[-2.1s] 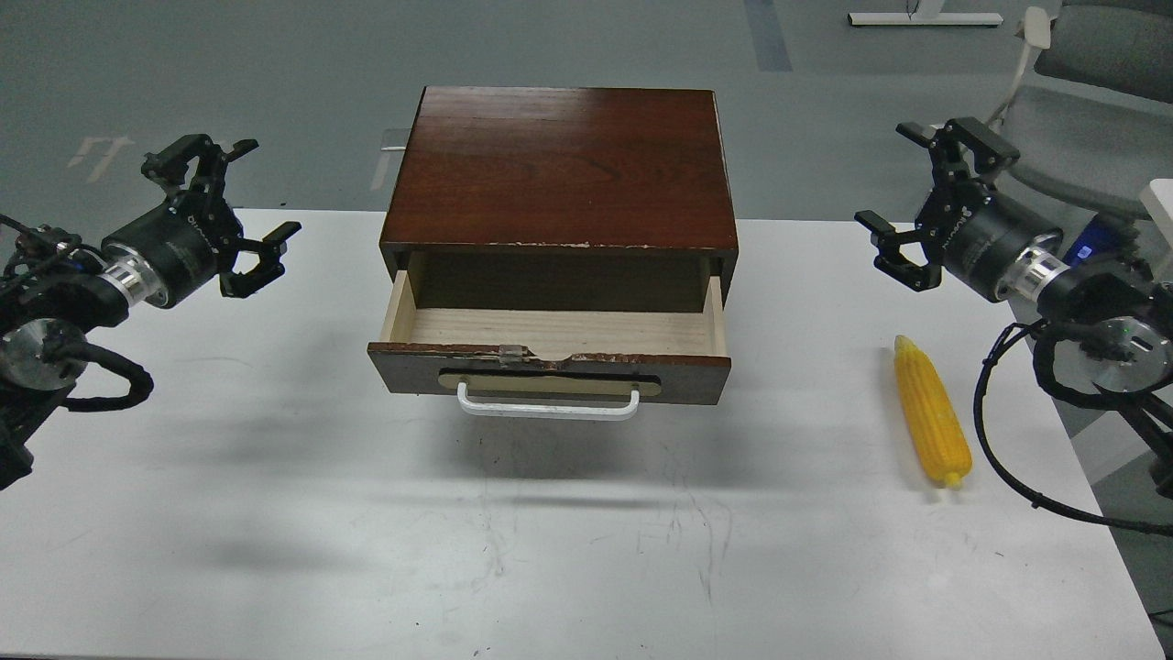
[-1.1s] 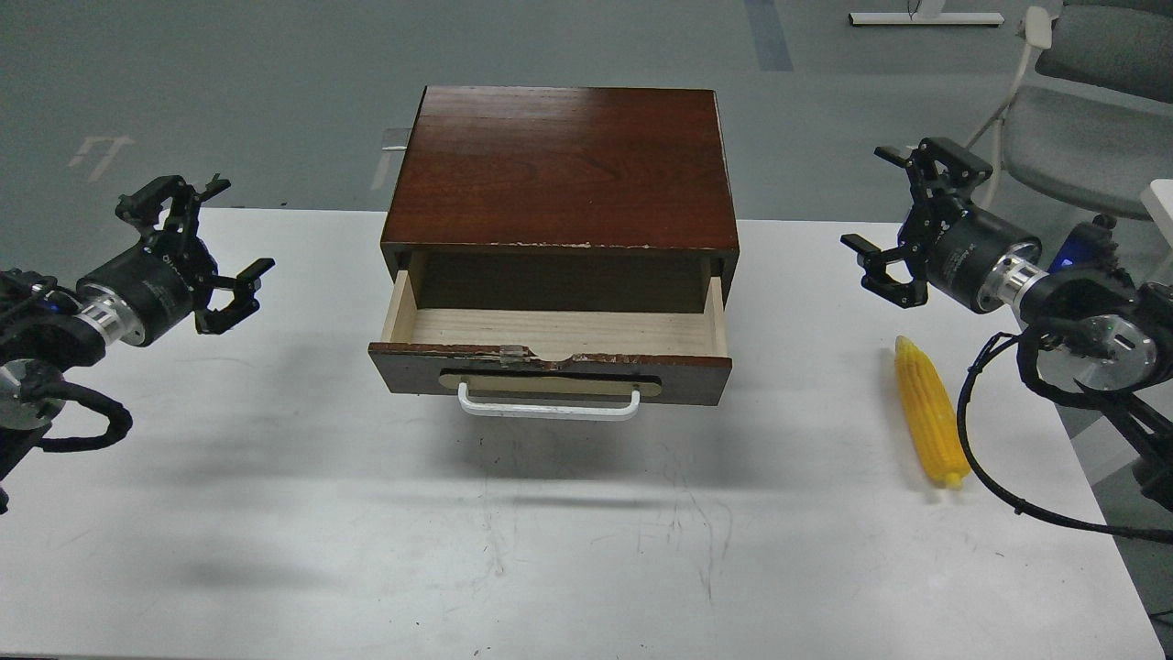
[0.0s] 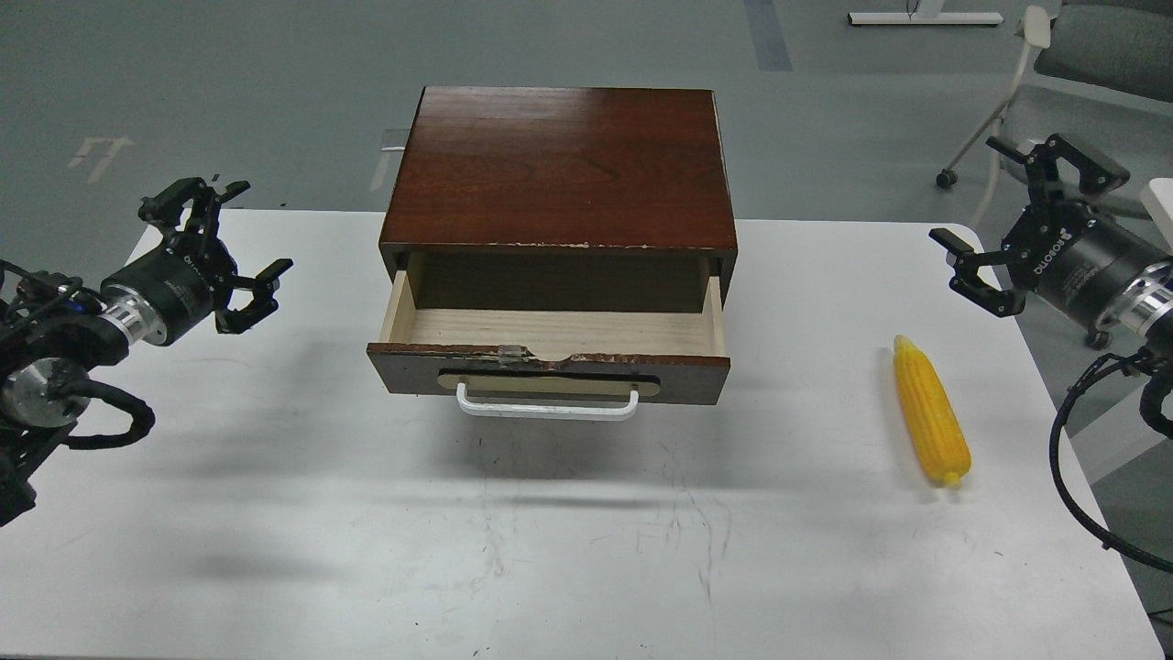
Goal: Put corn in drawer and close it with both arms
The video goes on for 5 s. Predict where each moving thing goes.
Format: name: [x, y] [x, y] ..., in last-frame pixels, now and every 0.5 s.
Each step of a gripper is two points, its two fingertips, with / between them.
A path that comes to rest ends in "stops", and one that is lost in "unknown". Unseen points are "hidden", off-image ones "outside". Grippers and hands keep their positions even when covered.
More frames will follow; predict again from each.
yellow corn cob: [931, 411] [931, 411] [931, 411] [931, 411] [929, 398] [880, 300] [613, 209] [543, 237] [521, 274] [522, 320] [522, 321]
robot's left gripper: [235, 179]/[279, 250] [244, 184]/[286, 254] [251, 189]/[292, 259] [243, 199]/[284, 269] [221, 208]/[265, 275] [210, 216]/[256, 282] [211, 209]/[257, 276] [177, 220]/[224, 286] [166, 221]/[214, 287] [159, 220]/[208, 286] [55, 157]/[119, 228]
robot's right gripper: [996, 142]/[939, 226] [1006, 215]/[1030, 276] [985, 352]/[1058, 361] [913, 372]/[976, 378] [910, 415]/[915, 415] [902, 252]/[902, 252] [621, 150]/[621, 150] [559, 252]/[559, 252] [543, 334]/[563, 252] [527, 314]/[548, 229] outside

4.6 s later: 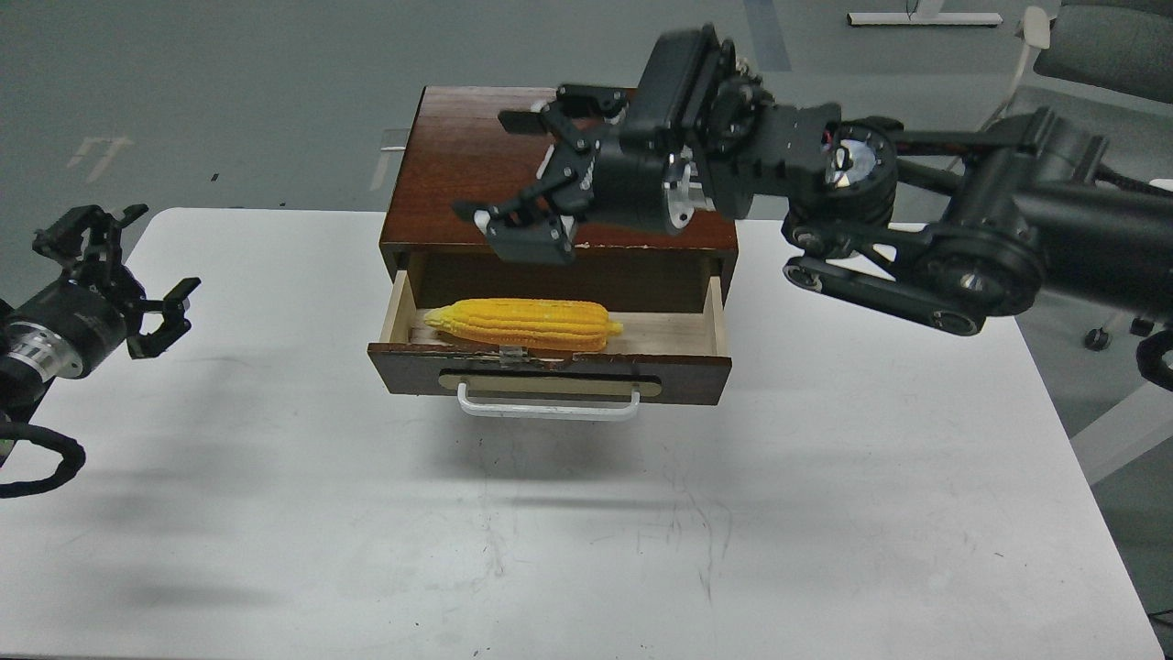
robot's left gripper: [137, 208]/[189, 275] [31, 113]/[92, 190] [224, 78]/[229, 143] [524, 235]/[524, 235] [535, 341]/[535, 341] [571, 484]/[571, 484] [584, 454]/[584, 454] [575, 426]/[575, 426] [550, 396]/[550, 396] [551, 411]/[551, 411] [547, 411]/[547, 411]
robot's right gripper: [481, 238]/[518, 154] outside [942, 126]/[934, 209] [938, 129]/[927, 211] [931, 168]/[924, 244] [915, 96]/[878, 172] [974, 138]/[916, 205] [971, 146]/[915, 213] [976, 149]/[920, 215] [973, 158]/[918, 224] [972, 161]/[918, 227]

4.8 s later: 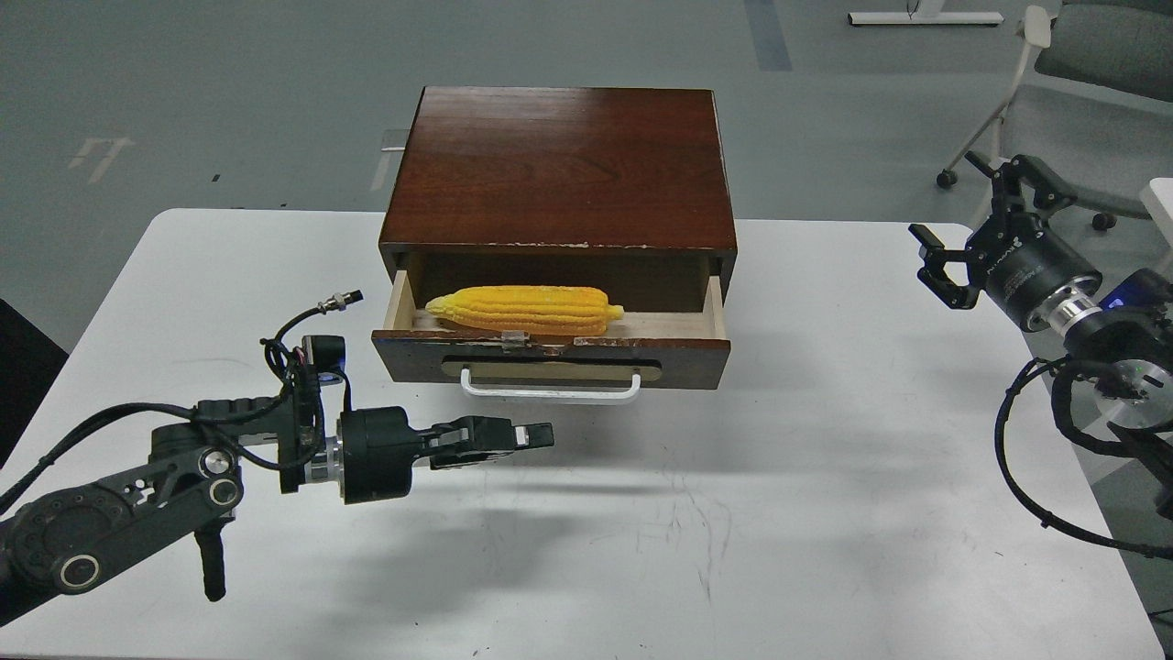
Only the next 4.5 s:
wooden drawer with white handle: [552, 326] [552, 319] [553, 312] [554, 307] [554, 302] [555, 288] [557, 272] stops
robot's left gripper: [554, 425]/[554, 425] [543, 391]/[543, 391] [567, 366]/[567, 366] [576, 362]/[576, 362] [565, 365]/[565, 365] [552, 334]/[552, 334] [557, 317]/[557, 317] [562, 305]/[554, 311] [445, 81]/[453, 139] [216, 75]/[256, 154]
robot's right gripper: [974, 159]/[919, 225] [966, 171]/[914, 236] [954, 184]/[905, 249] [959, 192]/[911, 257] [959, 193]/[911, 257] [958, 194]/[911, 258] [958, 201]/[911, 265] [958, 204]/[911, 268] [965, 176]/[916, 243] [916, 123]/[870, 194]

